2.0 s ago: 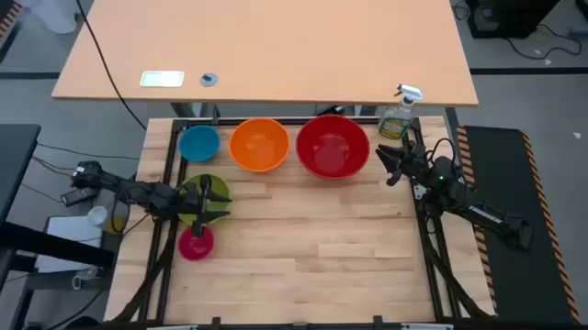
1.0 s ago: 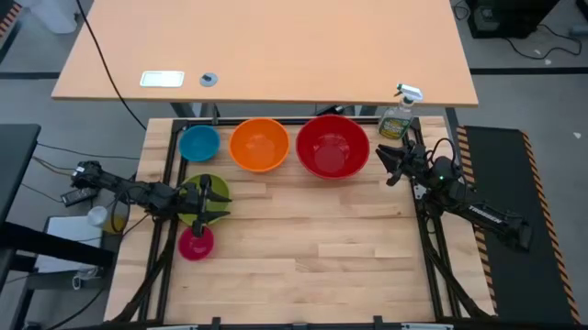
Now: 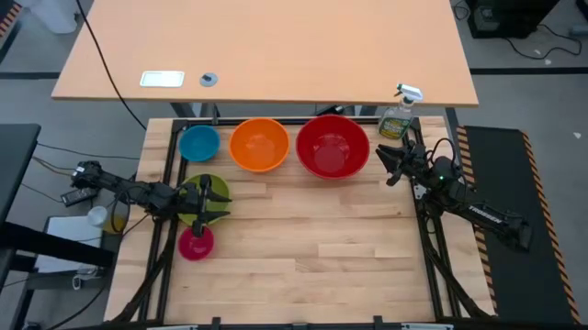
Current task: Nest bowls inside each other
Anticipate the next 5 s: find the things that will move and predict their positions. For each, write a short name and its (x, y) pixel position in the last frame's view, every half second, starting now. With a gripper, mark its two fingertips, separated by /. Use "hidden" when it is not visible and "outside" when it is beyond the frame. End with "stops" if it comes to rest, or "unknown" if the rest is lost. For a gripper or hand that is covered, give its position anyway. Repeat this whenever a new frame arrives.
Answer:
orange bowl: (259, 145) (259, 145) (259, 145) (259, 145) (259, 145) (259, 144) (258, 142) (258, 140) (256, 134) (262, 123) (292, 131)
robot's left gripper: (231, 202)/(230, 213) (223, 192)/(222, 203) (218, 171)/(219, 181) (219, 159)/(223, 168) (225, 162)/(230, 172) stops
robot's right gripper: (376, 149)/(379, 145) (394, 137)/(396, 132) (372, 139)/(373, 134) (315, 134)/(317, 127) (277, 155)/(278, 148) (269, 169)/(267, 158) (268, 170)/(266, 161) (266, 167)/(265, 164) (264, 166)/(264, 165) (267, 147)/(266, 146) (301, 141)/(301, 139)

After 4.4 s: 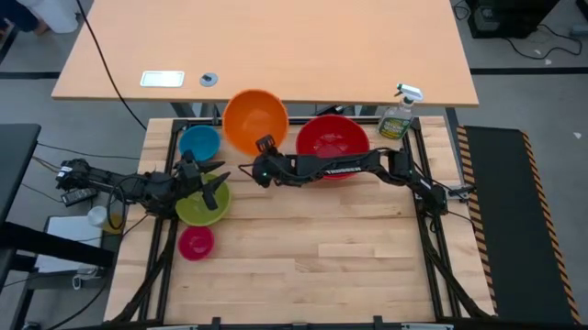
orange bowl: (255, 122) (286, 130) (317, 137) (330, 145) (333, 147) stops
green bowl: (203, 200) (203, 200) (203, 200) (203, 200) (203, 200) (203, 200) (203, 200) (203, 200) (204, 198) (204, 196) (222, 188)
robot's left gripper: (225, 162)/(230, 172) (225, 163)/(230, 172) (225, 163)/(230, 172) (226, 164)/(231, 173) (226, 164)/(231, 173) (227, 166)/(232, 176) (222, 165)/(227, 174) (232, 189)/(233, 198) (210, 176)/(215, 185) (214, 176)/(215, 186) (246, 183)/(245, 193)
robot's right gripper: (265, 151)/(264, 150) (292, 138)/(292, 137) (317, 163)/(317, 161) (319, 168)/(319, 165) (326, 172)/(327, 165) (327, 163)/(331, 151) (272, 193)/(270, 182) (256, 211)/(252, 200) (275, 188)/(273, 177) (278, 193)/(275, 182) (278, 193)/(275, 182)

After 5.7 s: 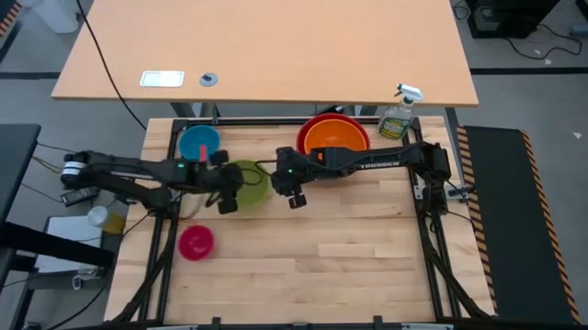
green bowl: (245, 184) (248, 181) (251, 178) (271, 155) (295, 127) (312, 138) (330, 148) stops
robot's left gripper: (239, 175)/(241, 186) (239, 180)/(241, 191) (238, 188)/(238, 199) (238, 187)/(238, 198) (237, 185)/(238, 196) (237, 185)/(238, 196) (237, 185)/(238, 196) (237, 185)/(238, 196) (236, 186)/(237, 197) (234, 187)/(236, 197) (228, 180)/(233, 188)
robot's right gripper: (276, 190)/(273, 178) (261, 210)/(256, 199) (260, 202)/(258, 198) (261, 189)/(260, 188) (294, 153)/(294, 151) (319, 162)/(319, 161) (322, 169)/(322, 166) (326, 170)/(327, 162) (326, 166)/(327, 156) (329, 163)/(330, 149) (290, 161)/(290, 146)

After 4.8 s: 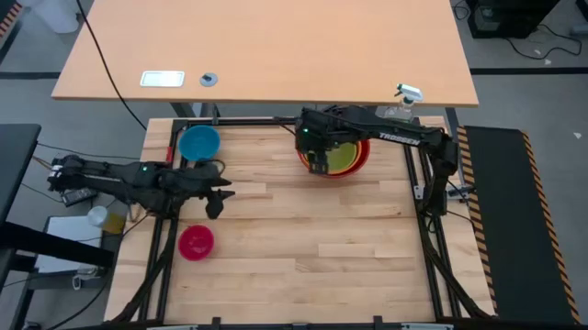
blue bowl: (199, 144) (199, 144) (199, 144) (199, 144) (199, 144) (199, 144) (200, 145) (230, 137) (292, 142) (317, 142) (332, 140)
robot's left gripper: (231, 183)/(235, 192) (223, 176)/(228, 184) (223, 167)/(228, 175) (216, 155)/(224, 165) (209, 150)/(214, 160) (205, 153)/(210, 162) (209, 160)/(209, 161) (228, 159)/(228, 159) (287, 156)/(287, 156) (313, 156)/(313, 156) (319, 157)/(319, 157)
robot's right gripper: (308, 158)/(309, 143) (288, 171)/(287, 156) (283, 186)/(282, 171) (287, 187)/(286, 172) (284, 189)/(283, 174) (283, 192)/(281, 177) (287, 190)/(286, 175) (312, 168)/(315, 154) (330, 167)/(334, 155) (335, 175)/(339, 163) (336, 176)/(340, 164)

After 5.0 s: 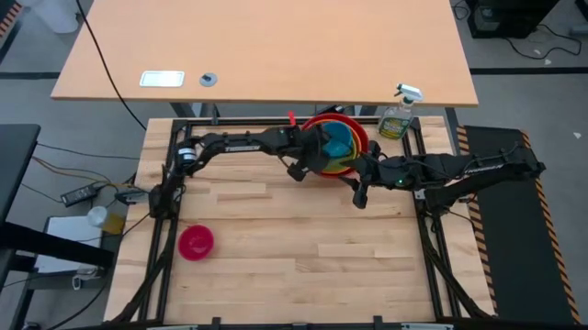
blue bowl: (332, 140) (333, 147) (330, 151) stops
small pink bowl: (196, 243) (196, 243) (196, 243) (196, 243) (196, 243) (196, 243) (196, 242) (202, 236) (227, 219) (273, 148) (313, 143)
robot's left gripper: (319, 157)/(319, 157) (323, 155)/(321, 160) (315, 157)/(309, 169) (267, 193)/(266, 203) (211, 240)/(211, 249) (205, 221)/(203, 231) (207, 218)/(204, 227) (206, 223)/(206, 224) (230, 203)/(230, 203) (267, 134)/(267, 134) (307, 131)/(307, 132)
robot's right gripper: (336, 176)/(340, 164) (336, 179)/(340, 166) (336, 178)/(340, 166) (334, 186)/(336, 173) (327, 181)/(330, 169) (317, 189)/(318, 176) (316, 191)/(318, 178) (316, 192)/(318, 179) (318, 185)/(320, 173) (324, 188)/(326, 177) (332, 203)/(335, 192)

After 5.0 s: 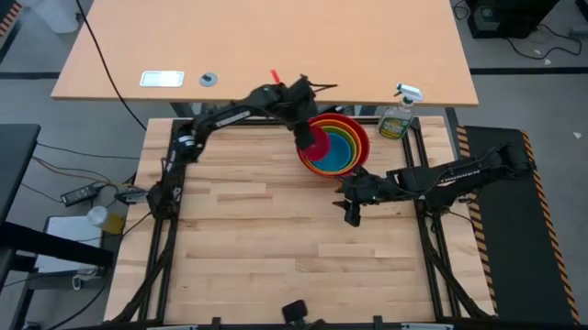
small pink bowl: (313, 143) (328, 149) stops
robot's left gripper: (307, 131)/(307, 132) (323, 137)/(323, 137) (317, 134)/(320, 141) (327, 128)/(329, 138) (328, 127)/(329, 135) (336, 133)/(337, 140) (331, 141)/(331, 143) (316, 173)/(316, 173) (271, 188)/(271, 188) (250, 204)/(250, 204) (234, 209)/(234, 209)
robot's right gripper: (332, 203)/(335, 192) (335, 216)/(337, 204) (336, 218)/(337, 206) (344, 196)/(347, 185) (342, 197)/(345, 188) (351, 187)/(354, 177) (363, 169)/(366, 160) (369, 168)/(371, 159) (372, 165)/(375, 157) (376, 162)/(380, 154) (380, 154)/(385, 147)

